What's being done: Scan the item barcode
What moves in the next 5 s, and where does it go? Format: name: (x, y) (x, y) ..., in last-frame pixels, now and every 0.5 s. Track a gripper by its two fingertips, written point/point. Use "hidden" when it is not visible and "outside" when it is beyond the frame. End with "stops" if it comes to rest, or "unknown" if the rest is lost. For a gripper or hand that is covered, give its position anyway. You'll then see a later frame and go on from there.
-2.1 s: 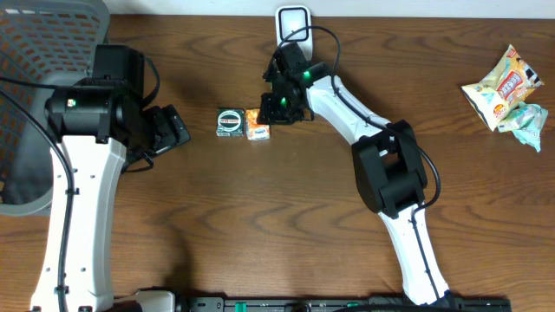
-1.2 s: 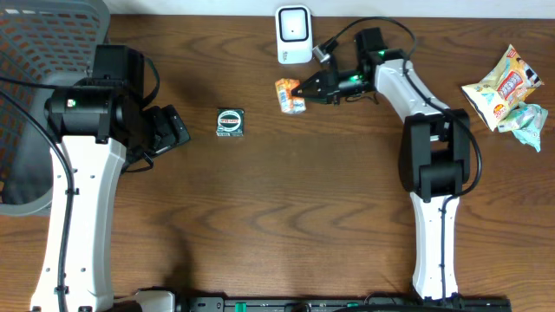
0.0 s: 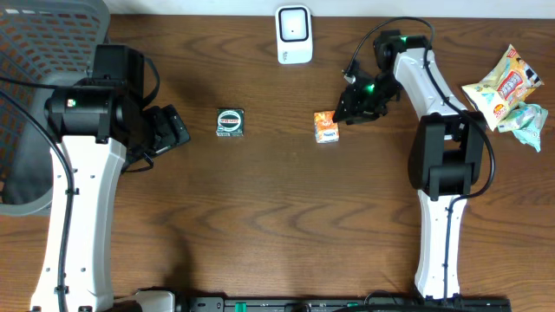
small orange packet: (326, 127) (323, 127) (319, 124) (320, 113) (321, 103) (318, 96) (313, 96) (313, 95) (313, 95) (313, 95) (311, 90)
robot's right gripper: (335, 120)/(346, 122) (323, 128)/(329, 128) (318, 120)/(318, 120) (320, 101)/(320, 101) (321, 103)/(321, 103) (325, 90)/(325, 90) (313, 96)/(313, 96) stops

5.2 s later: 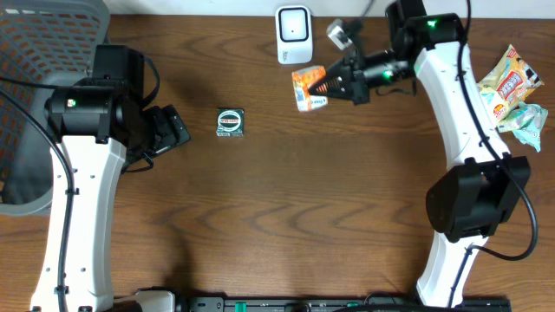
small orange packet: (310, 88) (348, 83) (330, 101) hidden hidden hidden hidden hidden hidden (519, 100) (520, 99)
robot's right gripper: (310, 87)/(310, 87) (341, 80)/(341, 80) (335, 93)/(335, 93) (308, 16)/(308, 16) (298, 11)/(298, 11) (300, 20)/(300, 20) (300, 22)/(300, 22) outside (519, 85)/(519, 85) (498, 89)/(535, 101) (426, 18)/(451, 25)

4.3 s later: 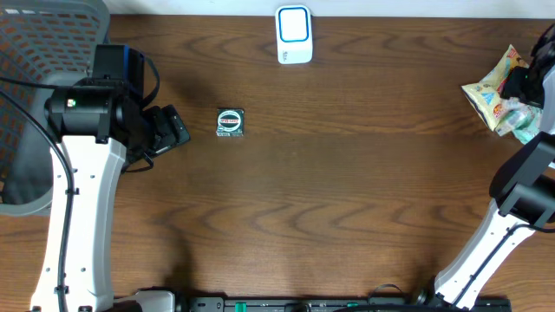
dark green box with white ring: (230, 122) (230, 122) (230, 122) (230, 122) (230, 122) (233, 124) (239, 123) (246, 117) (251, 116) hidden hidden
robot's right gripper: (508, 93)/(537, 102) (469, 46)/(505, 60) (313, 41)/(340, 41) (224, 101)/(261, 92) (216, 113)/(252, 105) (222, 125)/(250, 118) (249, 133)/(269, 126) (236, 114)/(259, 94) (241, 113)/(264, 91) (237, 126)/(257, 101) (249, 125)/(264, 112)

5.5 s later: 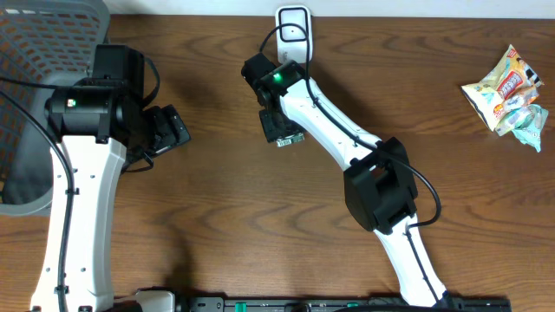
dark green box with white ring: (289, 132) (291, 135) (291, 136) (293, 135) (296, 127) (301, 110) (304, 91) (302, 89) (302, 88) (303, 94) (304, 104)
robot's right gripper: (277, 135)/(299, 129) (272, 126)/(309, 121) (277, 131)/(307, 121) (281, 135)/(303, 130) (285, 135)/(305, 133) (292, 92)/(303, 106) (295, 74)/(301, 96) (295, 72)/(300, 94) (295, 72)/(301, 94) (295, 73)/(301, 94) (295, 94)/(311, 107)

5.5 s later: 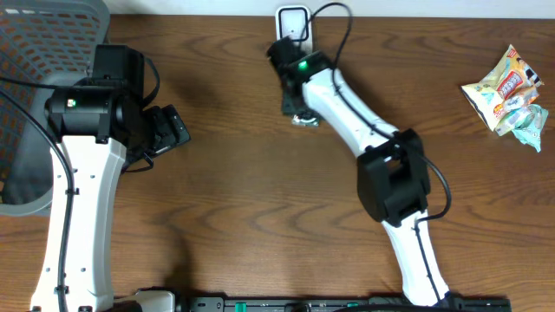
dark green box with white ring: (305, 114) (310, 122) (313, 123) (313, 123) (313, 123) (310, 120) hidden hidden hidden hidden (453, 50)
robot's right gripper: (298, 108)/(320, 110) (301, 118)/(326, 118) (297, 111)/(329, 110) (296, 116)/(326, 112) (300, 124)/(322, 121) (296, 104)/(315, 102) (287, 18)/(308, 17) outside outside outside (471, 38)/(499, 45)

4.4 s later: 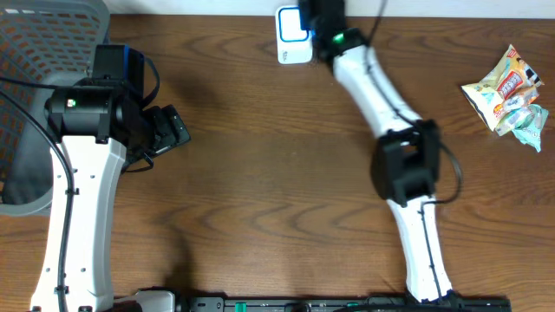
dark green box with white ring: hidden (453, 45) (454, 71) (455, 97) hidden hidden hidden hidden (455, 107) stops
robot's right gripper: outside (453, 32)/(481, 37) (503, 55)/(543, 74) (468, 64)/(507, 88) (408, 82)/(459, 91) (395, 157)/(452, 160) (385, 173)/(439, 177) (376, 169)/(426, 164) (401, 169)/(452, 163) (402, 171)/(454, 163) (397, 175)/(448, 167)

